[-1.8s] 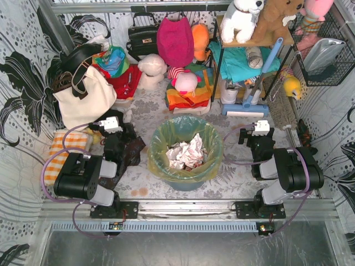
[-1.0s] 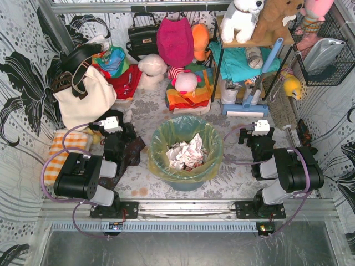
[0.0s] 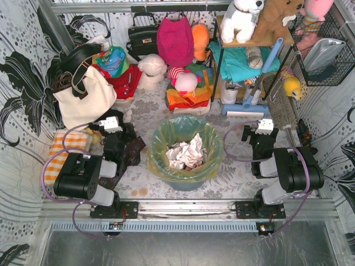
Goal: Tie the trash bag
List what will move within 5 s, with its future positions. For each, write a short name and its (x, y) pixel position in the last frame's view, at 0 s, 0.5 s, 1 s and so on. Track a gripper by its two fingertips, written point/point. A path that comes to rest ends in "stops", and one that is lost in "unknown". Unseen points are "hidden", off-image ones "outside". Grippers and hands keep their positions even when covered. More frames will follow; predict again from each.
robot's left gripper: (113, 126)/(131, 123) (103, 118)/(122, 111) (97, 119)/(115, 109) (114, 132)/(131, 123) (125, 148)/(141, 141) (129, 153)/(146, 148) (132, 157)/(148, 154) (137, 161)/(152, 158) (132, 167)/(148, 164) (138, 158)/(153, 154) (144, 160)/(153, 157)
robot's right gripper: (248, 127)/(267, 129) (255, 117)/(275, 120) (251, 111)/(271, 114) (242, 126)/(261, 128) (239, 136)/(256, 141) (236, 138)/(253, 143) (236, 138)/(252, 144) stops

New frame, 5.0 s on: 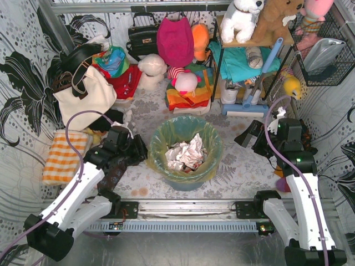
robot's left gripper: (144, 160)/(153, 157) (145, 161)/(153, 158) (150, 162)/(152, 162) (154, 162)/(154, 161) (155, 162)/(155, 162) (155, 162)/(155, 162) (154, 162)/(155, 162) (152, 161)/(152, 161) (149, 156)/(149, 156) (146, 150)/(146, 150) (147, 148)/(147, 148)
robot's right gripper: (235, 139)/(251, 146) (233, 141)/(247, 149) (230, 145)/(241, 152) (226, 154)/(232, 159) (219, 160)/(223, 163) (214, 161)/(218, 163) (212, 163)/(212, 163) (216, 155)/(216, 155) (222, 149)/(222, 149) (226, 141)/(226, 141) (220, 135)/(220, 135)

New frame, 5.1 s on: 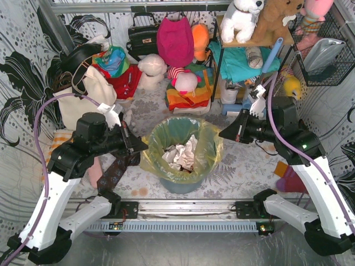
robot's left gripper: (148, 147)/(148, 147) (156, 135)/(156, 135) (153, 132)/(153, 132) (148, 144)/(148, 144) (149, 146)/(149, 146) (149, 147)/(149, 147) (150, 145)/(150, 145) (153, 142)/(153, 142) (156, 140)/(156, 140) (158, 144)/(158, 144) (158, 144)/(158, 144)
robot's right gripper: (219, 134)/(219, 134) (216, 109)/(216, 109) (217, 122)/(219, 123) (216, 149)/(225, 151) (211, 152)/(218, 154) (211, 155)/(214, 156) (213, 152)/(213, 152) (218, 140)/(218, 140) (217, 140)/(221, 140) (212, 151)/(218, 152) (209, 156)/(209, 156)

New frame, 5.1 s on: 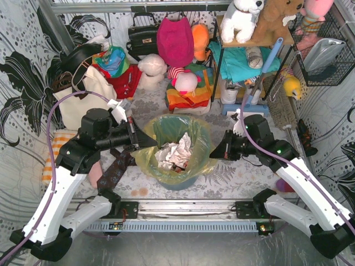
yellow plastic trash bag: (175, 150) (177, 148) (176, 147) (177, 148) (176, 141) (175, 137) (175, 134) (174, 132) (174, 129) (172, 128) (172, 133)
robot's left gripper: (157, 144)/(157, 144) (157, 144)/(157, 144) (157, 135)/(157, 135) (157, 119)/(157, 119) (164, 109)/(164, 109) (161, 99)/(161, 99) (158, 84)/(158, 84) (135, 90)/(135, 90) (134, 88)/(134, 88) (144, 92)/(145, 93) (124, 90)/(132, 97)
robot's right gripper: (210, 156)/(210, 156) (213, 143)/(213, 143) (202, 122)/(202, 122) (204, 108)/(204, 108) (205, 107)/(205, 107) (200, 105)/(200, 105) (197, 95)/(197, 95) (208, 95)/(208, 95) (200, 74)/(200, 74) (190, 84)/(190, 84) (196, 99)/(201, 96)

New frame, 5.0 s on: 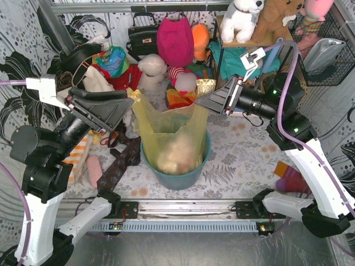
robot's left gripper: (125, 91)/(132, 98) (136, 90)/(146, 91) (142, 98)/(147, 98) (137, 98)/(140, 99) (135, 102)/(141, 103) (133, 106)/(140, 108) (139, 108)/(141, 108) (134, 105)/(137, 106) (135, 104)/(135, 104) (124, 95)/(124, 95) (133, 101)/(133, 101)
robot's right gripper: (196, 100)/(200, 97) (199, 94)/(204, 90) (202, 92)/(205, 90) (206, 88)/(207, 87) (205, 88)/(207, 87) (203, 89)/(206, 87) (203, 89)/(204, 88) (202, 86)/(204, 86) (202, 84)/(202, 84) (202, 74)/(202, 74) (201, 91)/(201, 91)

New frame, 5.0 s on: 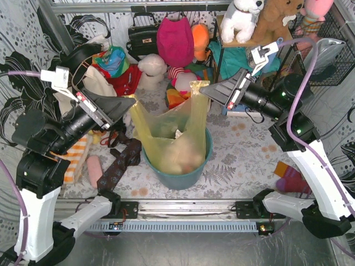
yellow plastic trash bag: (173, 132) (174, 128) (175, 126) (176, 126) (177, 126) (178, 131) (178, 130) (179, 133) stops
robot's left gripper: (133, 98)/(133, 98) (133, 95)/(133, 95) (137, 81)/(137, 81) (144, 100)/(144, 100) (144, 84)/(144, 84) (146, 100)/(146, 100) (146, 95)/(146, 95) (147, 98)/(147, 98) (150, 104)/(150, 104) (149, 105)/(149, 105) (148, 105)/(148, 107)
robot's right gripper: (201, 88)/(201, 88) (207, 86)/(207, 86) (202, 71)/(202, 71) (199, 91)/(199, 91) (204, 74)/(204, 74) (205, 93)/(205, 93) (213, 85)/(218, 80) (202, 88)/(205, 73) (172, 112)/(168, 85) (148, 119)/(145, 93) (143, 110)/(142, 108)

